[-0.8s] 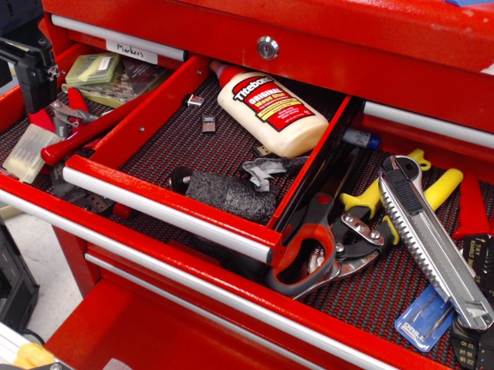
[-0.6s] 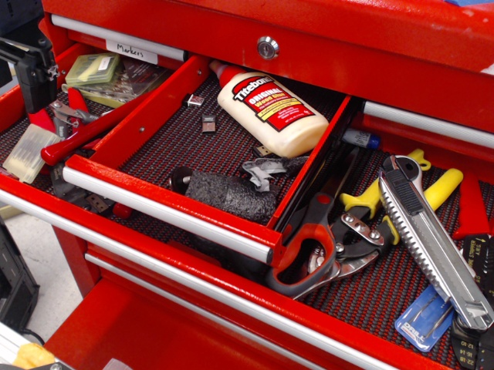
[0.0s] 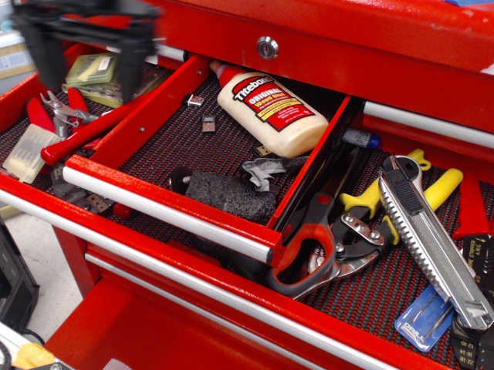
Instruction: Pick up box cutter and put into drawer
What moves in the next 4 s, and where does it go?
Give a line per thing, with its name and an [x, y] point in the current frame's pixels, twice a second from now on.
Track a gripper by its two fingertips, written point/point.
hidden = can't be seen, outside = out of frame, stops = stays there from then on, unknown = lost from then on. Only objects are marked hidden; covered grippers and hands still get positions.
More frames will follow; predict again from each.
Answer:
silver box cutter: [435, 240] [435, 240] [435, 240] [435, 240] [430, 244] [424, 248] [423, 240] [408, 188] [341, 121]
black robot gripper: [55, 93]/[128, 103] [195, 134]/[277, 129] [316, 194]/[376, 195] [437, 254]/[474, 260] [425, 265]/[475, 268] [391, 265]/[455, 263] [398, 254]/[452, 251] [380, 190]/[437, 192] [313, 121]/[369, 127]

